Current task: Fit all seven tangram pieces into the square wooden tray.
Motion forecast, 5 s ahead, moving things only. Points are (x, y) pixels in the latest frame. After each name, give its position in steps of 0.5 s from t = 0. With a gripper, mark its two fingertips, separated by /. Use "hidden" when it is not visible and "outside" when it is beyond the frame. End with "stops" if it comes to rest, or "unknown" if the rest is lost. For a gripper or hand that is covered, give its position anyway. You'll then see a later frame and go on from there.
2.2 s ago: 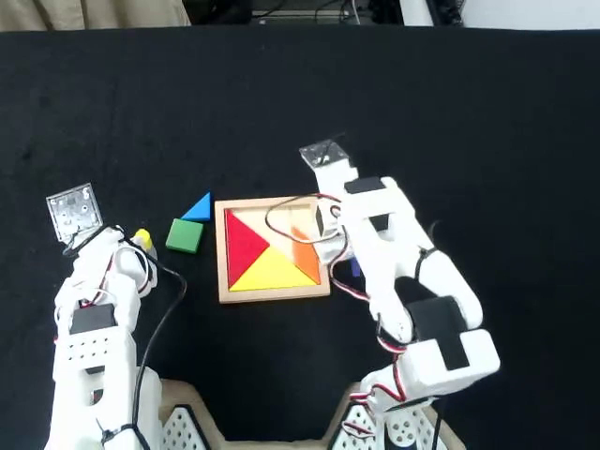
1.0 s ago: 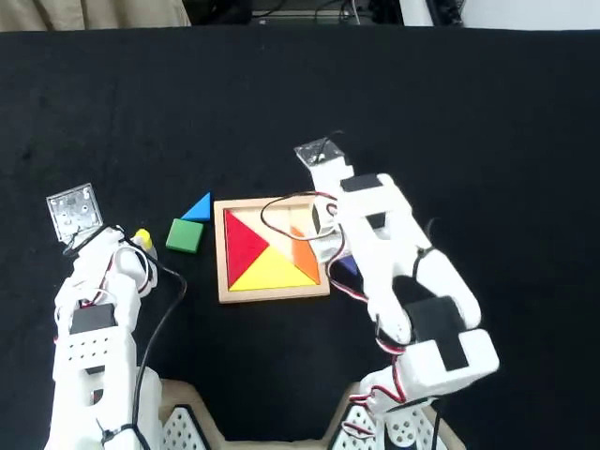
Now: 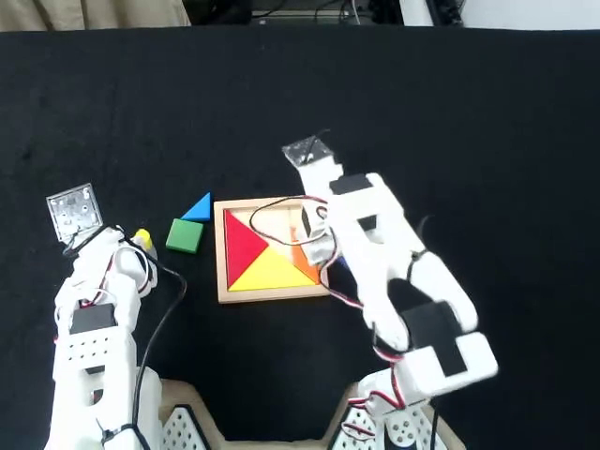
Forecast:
purple triangle: (351, 257) (351, 257) (351, 257) (351, 255) (349, 253) (351, 251) (351, 248) (344, 240) (310, 210) (301, 210) (297, 217)
right gripper: (316, 253)/(343, 245) (320, 251)/(353, 243) (331, 251)/(364, 244) (337, 253)/(363, 247) (338, 254)/(359, 248) (344, 252)/(360, 249) (344, 249)/(360, 246) (337, 241)/(353, 238) (304, 214)/(320, 208) (294, 213)/(309, 207) (289, 218)/(305, 212)

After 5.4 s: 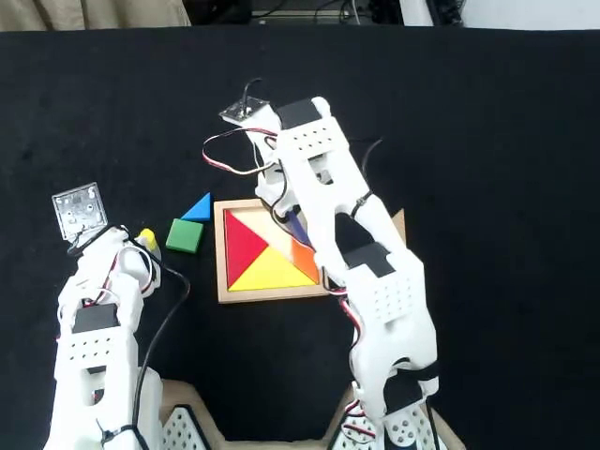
right gripper: (286, 223)/(301, 216) (284, 220)/(307, 212) (285, 205)/(311, 198) (291, 196)/(314, 190) (296, 204)/(316, 198) (297, 215)/(315, 209) (279, 238)/(299, 229) (328, 229)/(347, 223) (370, 229)/(391, 224) (382, 242)/(405, 241) (380, 234)/(411, 233)

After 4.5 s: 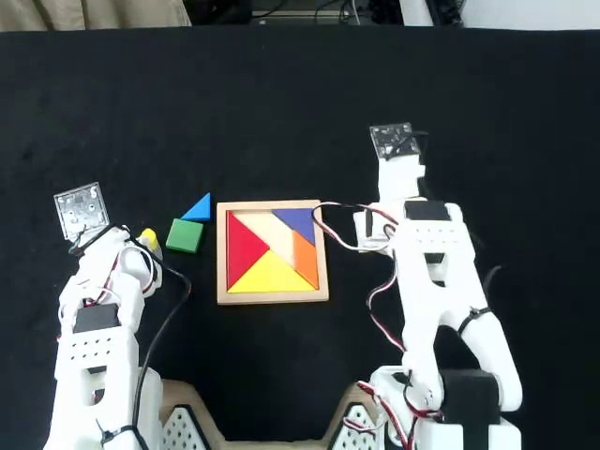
small tan triangle: hidden hidden (398, 228) (398, 231) (354, 234) (310, 238) (284, 242) (285, 248) (286, 253) stops
right gripper: (382, 242)/(405, 241) (380, 234)/(411, 233) (385, 234)/(411, 233) (391, 234)/(409, 233) (347, 237)/(365, 234) (304, 239)/(321, 235) (278, 243)/(295, 237) (278, 247)/(295, 242) (278, 252)/(295, 247) stops

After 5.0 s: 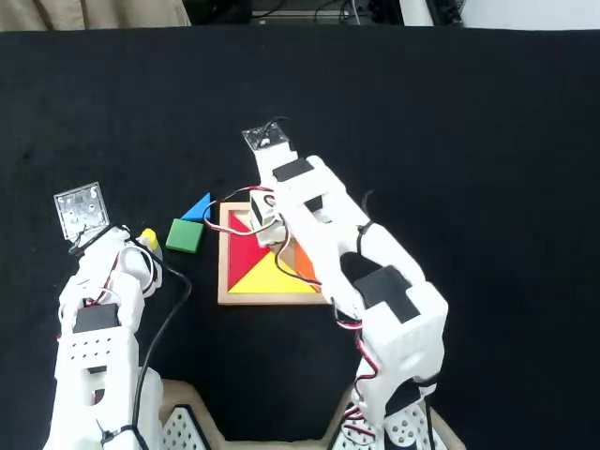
green square: (185, 235) (185, 235) (185, 235) (185, 235) (185, 235) (185, 235) (182, 239) (178, 243) (178, 245) (183, 242) (187, 238)
left gripper: (150, 232)/(142, 234) (150, 232)/(142, 234) (150, 232)/(142, 234) (169, 230)/(149, 232) (192, 228)/(157, 229) (198, 233)/(163, 228) (200, 235)/(163, 231) (197, 237)/(154, 239) (187, 243)/(139, 255) (195, 242)/(146, 260) (213, 229)/(160, 247)
right gripper: (279, 254)/(297, 247) (277, 254)/(296, 246) (274, 253)/(295, 245) (320, 241)/(341, 237) (377, 234)/(397, 234) (375, 237)/(395, 236) stops

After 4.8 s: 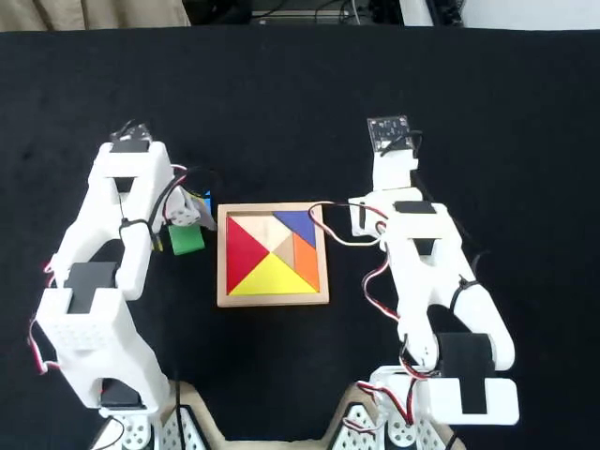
green square: (187, 238) (187, 238) (183, 239) (217, 238) (251, 237) (264, 237) (263, 238) (267, 234) stops
left gripper: (214, 229)/(159, 248) (213, 230)/(162, 245) (202, 237)/(167, 240) (236, 241)/(203, 234) (271, 245)/(239, 227) (284, 245)/(252, 225) (283, 242)/(250, 224) (273, 243)/(248, 224) (256, 234)/(240, 220) (252, 228)/(239, 217) (238, 201)/(225, 194)
right gripper: (373, 240)/(392, 238) (373, 240)/(392, 238) (373, 240)/(392, 238) (380, 238)/(398, 237) (386, 236)/(404, 236) stops

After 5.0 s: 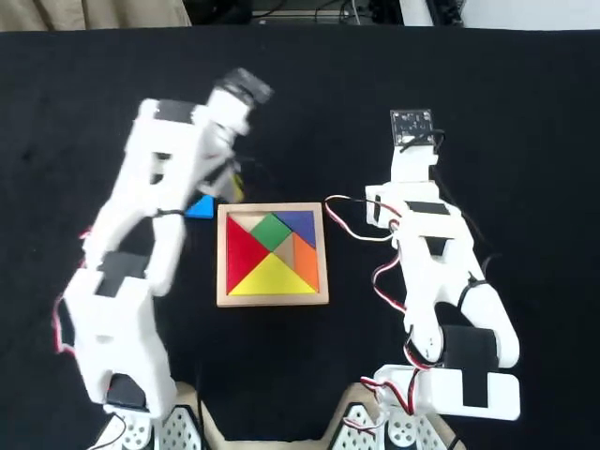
small blue triangle: (202, 209) (202, 209) (196, 203) (191, 197) (187, 196) (184, 199) (187, 200) (189, 201) (192, 202) (226, 207) (238, 220)
left gripper: (238, 201)/(225, 194) (195, 202)/(186, 198) (191, 207)/(181, 199) (188, 212)/(177, 201) (191, 213)/(175, 200) (200, 212)/(174, 197) (201, 212)/(179, 197) (202, 213)/(183, 197) (202, 217)/(187, 198) (232, 217)/(223, 199) (243, 231)/(236, 211)

